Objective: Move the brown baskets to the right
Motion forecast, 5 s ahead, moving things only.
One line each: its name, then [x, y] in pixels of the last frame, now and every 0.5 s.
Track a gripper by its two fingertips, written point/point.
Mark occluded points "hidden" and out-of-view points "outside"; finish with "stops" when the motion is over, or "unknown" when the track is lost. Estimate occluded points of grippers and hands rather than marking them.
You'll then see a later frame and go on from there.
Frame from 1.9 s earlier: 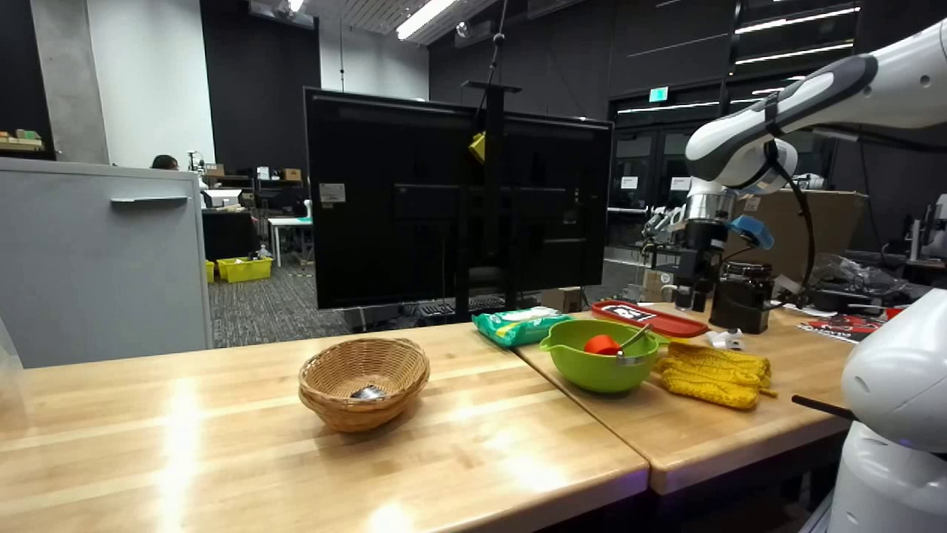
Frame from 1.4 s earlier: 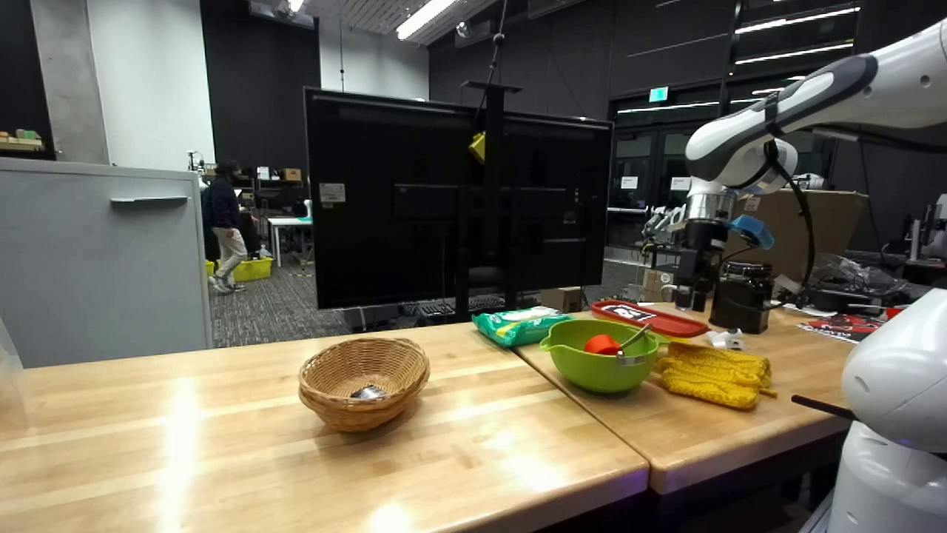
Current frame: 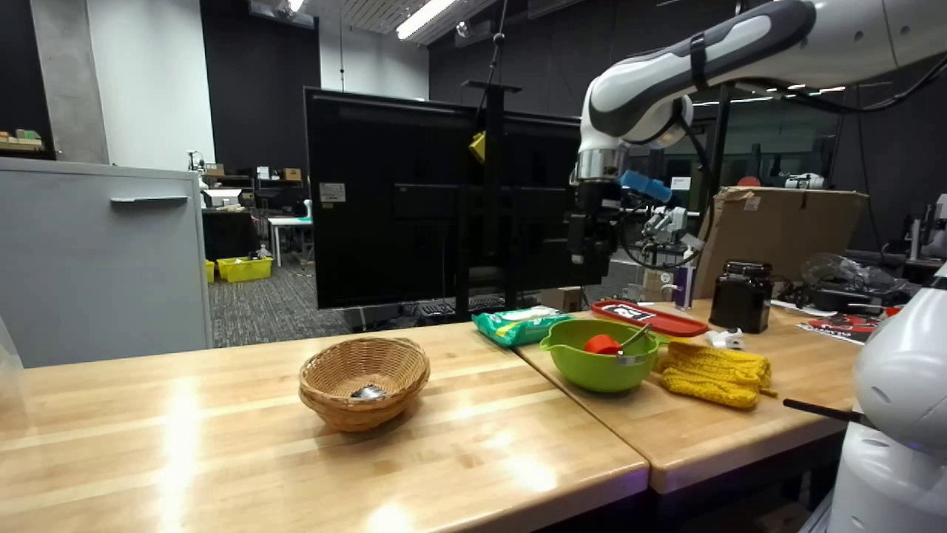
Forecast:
gripper: [599, 277]/[578, 278] [571, 284]/[546, 286] [570, 285]/[543, 287] [542, 294]/[507, 297] [496, 310]/[455, 314] [450, 337]/[405, 341] [427, 357]/[382, 362] [421, 361]/[374, 367] stops

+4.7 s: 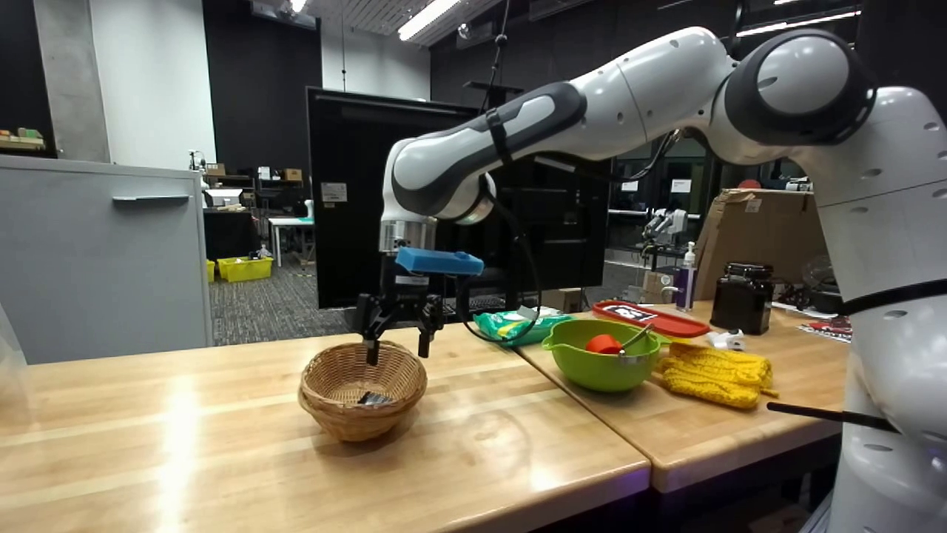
brown wicker baskets: [363, 389] [363, 389] [363, 389] [363, 389] [359, 392] [364, 391] [364, 386] [371, 378] [388, 360] [420, 328] [467, 305]
gripper: [420, 357]/[374, 362] [419, 361]/[374, 367] [419, 362]/[375, 368] [422, 368]/[380, 375] [411, 378]/[390, 383] [400, 374]/[393, 376] [398, 365]/[392, 366] [405, 354]/[399, 355] [419, 338]/[414, 338] [446, 312]/[441, 311] [490, 294]/[485, 293]

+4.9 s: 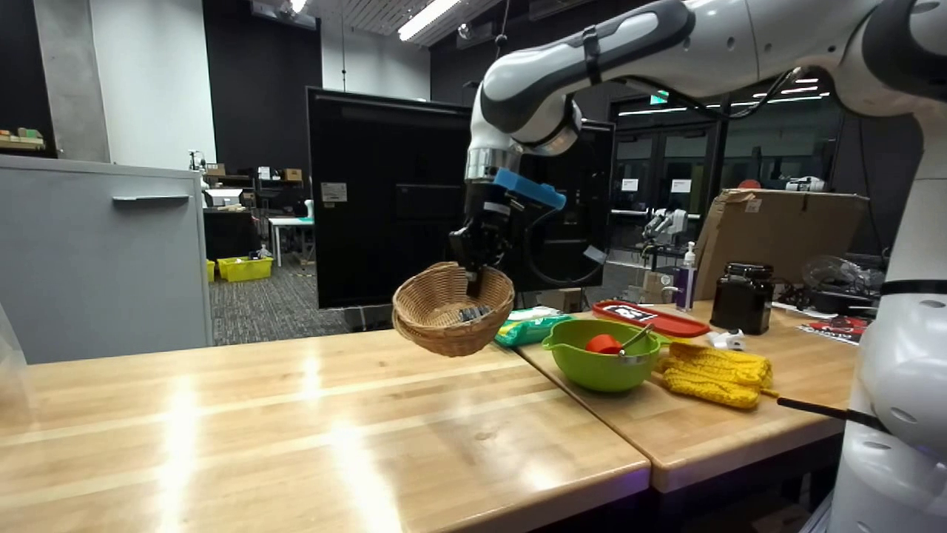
brown wicker baskets: [453, 308] [507, 295] [593, 278] [673, 268] [715, 266] [735, 266] [755, 266] [751, 270] [730, 275] [718, 274] [715, 270]
gripper: [477, 296]/[472, 296] [525, 288]/[521, 287] [602, 276]/[599, 275] [676, 270]/[673, 268] [719, 272]/[716, 269] [766, 274]/[763, 271] [781, 270]/[778, 268] [745, 264]/[742, 262] [726, 275]/[723, 274] [725, 272]/[723, 271] [716, 266]/[715, 265]

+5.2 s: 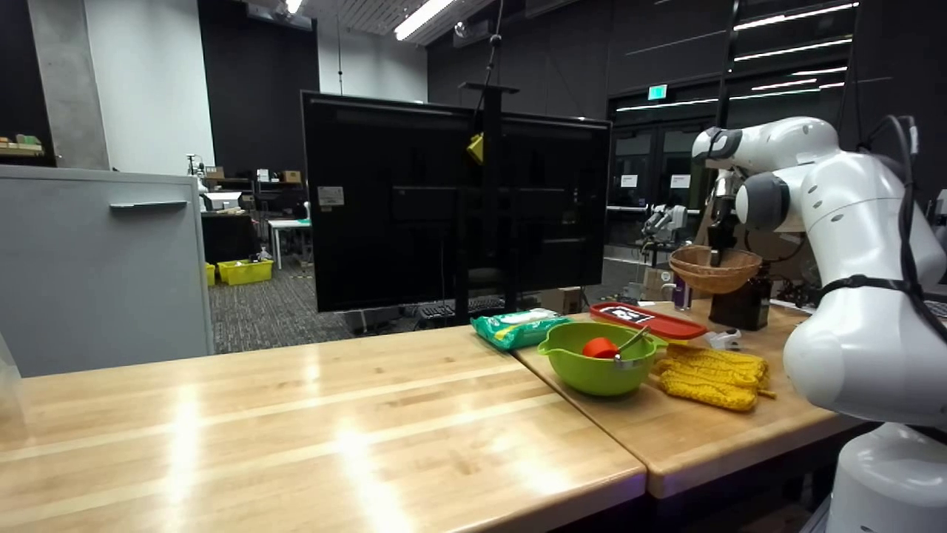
brown wicker baskets: [715, 268] [693, 265] [672, 262] [661, 260] [652, 257] [656, 264] [666, 277] [709, 292] [732, 303] [755, 313] [750, 314]
black boxy appliance: [741, 299] [741, 299] [741, 299] [741, 299] [741, 299] [741, 299] [741, 299] [747, 296] [778, 293] [812, 290] hidden
large cardboard box: [778, 246] [778, 246] [778, 246] [778, 246] [778, 246] [778, 246] [778, 246] [778, 246] [771, 246] [763, 247] [755, 247]
gripper: [717, 266]/[715, 265] [716, 263]/[714, 262] [676, 257]/[675, 256] [622, 248]/[621, 247] [641, 246]/[640, 246] [654, 256]/[653, 256] [661, 269]/[660, 269] [703, 284]/[702, 284] [734, 292]/[734, 292] [780, 294]/[782, 295] [790, 282]/[795, 287]

